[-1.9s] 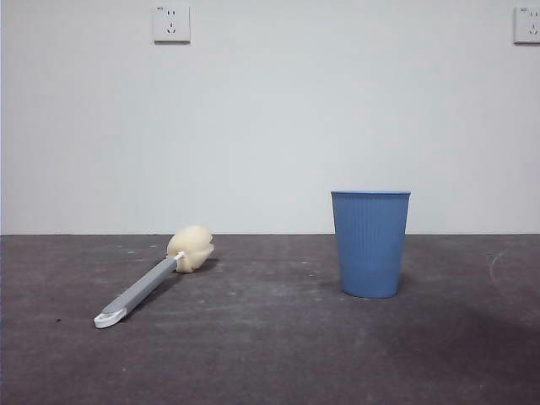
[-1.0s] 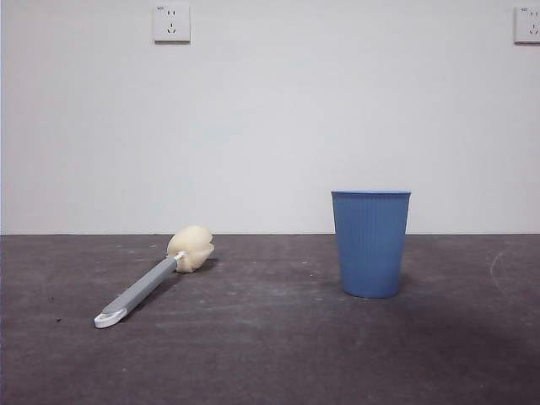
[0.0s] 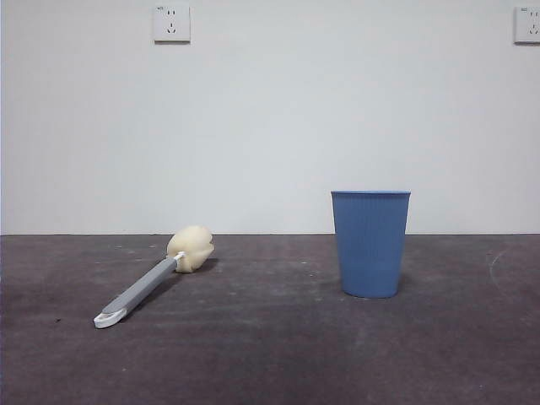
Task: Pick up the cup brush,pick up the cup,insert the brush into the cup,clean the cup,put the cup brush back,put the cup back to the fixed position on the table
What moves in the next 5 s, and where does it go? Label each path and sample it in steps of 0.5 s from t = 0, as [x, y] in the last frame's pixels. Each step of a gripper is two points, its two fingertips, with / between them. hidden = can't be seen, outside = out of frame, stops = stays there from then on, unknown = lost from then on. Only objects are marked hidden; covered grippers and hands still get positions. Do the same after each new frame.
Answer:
cup brush with sponge head and gray handle: [160, 273] [160, 273] [160, 273] [160, 273] [160, 273] [160, 273] [160, 273] [170, 273] [171, 271] [168, 223] [139, 117]
left gripper: outside outside outside [0, 46]/[50, 46] [50, 175]/[119, 174] [83, 281]/[167, 284] [81, 303]/[168, 313] [101, 308]/[148, 317] [106, 304]/[130, 312] [97, 251]/[120, 258] [48, 143]/[71, 149]
right gripper: outside outside outside outside outside outside outside outside outside [494, 2]/[538, 68] [451, 75]/[510, 135]

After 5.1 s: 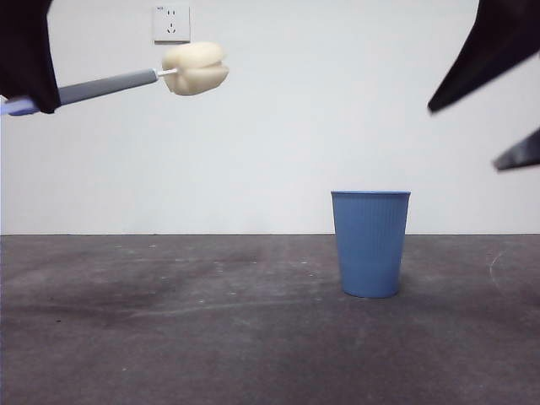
cup brush with sponge head and gray handle: [127, 81] [126, 83] [124, 86] [123, 87] [122, 88] [126, 90] [144, 106] [178, 140] [217, 183] [220, 214] [172, 208]
blue ribbed cup: [370, 242] [370, 242] [370, 242] [370, 242] [373, 239] [385, 205] [417, 158] [427, 160] [400, 183] [376, 199] [375, 204]
left gripper: [27, 106]/[51, 112] [16, 107]/[38, 112] [12, 109]/[33, 114] [11, 110]/[32, 115] [10, 111]/[31, 116] [6, 113]/[23, 119] [2, 128]/[14, 134] [28, 160]/[39, 167] [80, 199]/[90, 207] [78, 232]/[88, 240] [10, 215]/[12, 224]
right gripper: [430, 110]/[495, 166] [376, 222]/[443, 249] [348, 246]/[410, 259] [335, 255]/[396, 264] [337, 258]/[391, 266] [356, 233]/[403, 235] [413, 198]/[446, 188] [452, 206]/[460, 187] [440, 230]/[432, 205] [423, 245]/[407, 217] [420, 250]/[403, 220]

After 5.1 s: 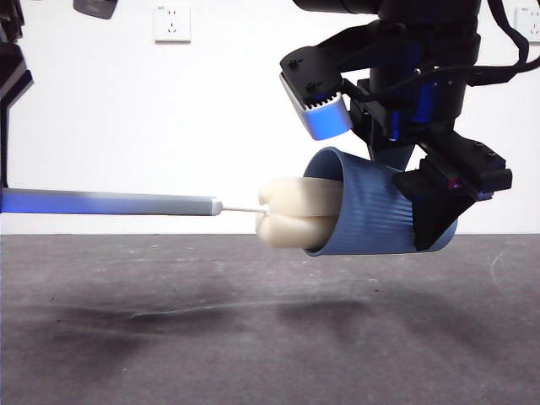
cup brush with sponge head and gray handle: [165, 205] [248, 209] [227, 213] [134, 179] [131, 122] [166, 146] [193, 224] [193, 256] [191, 268] stops
blue ribbed cup: [375, 204] [368, 203] [361, 203] [365, 203] [364, 89] hidden hidden hidden hidden [346, 0] [349, 119]
left gripper: [0, 211]/[0, 219] [111, 216]/[119, 224] [83, 223]/[91, 231] outside [53, 112]/[73, 118] [92, 168]/[113, 174] [145, 251]/[168, 258] [147, 287]/[170, 294] [144, 277]/[174, 280] [135, 176]/[199, 166] outside
right gripper: [420, 250]/[403, 220] [415, 250]/[398, 219] [409, 250]/[392, 219] [409, 250]/[400, 220] [360, 119]/[397, 105] outside outside outside outside [314, 0]/[375, 0] [318, 152]/[372, 150]

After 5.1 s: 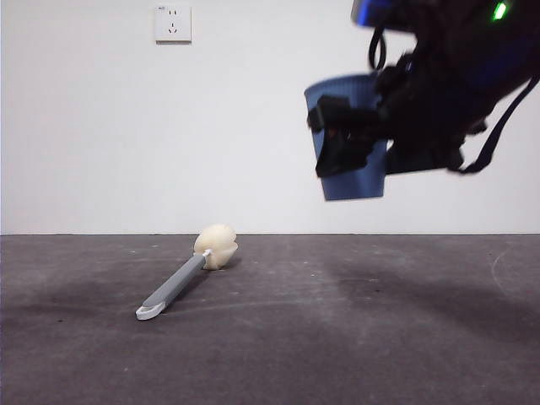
blue ribbed cup: [349, 136] [353, 214] [362, 239] stops
right gripper: [319, 174]/[371, 171] [325, 245]/[372, 242] [332, 267]/[379, 265] [330, 272]/[394, 270] [388, 241]/[471, 250] outside outside outside outside outside outside

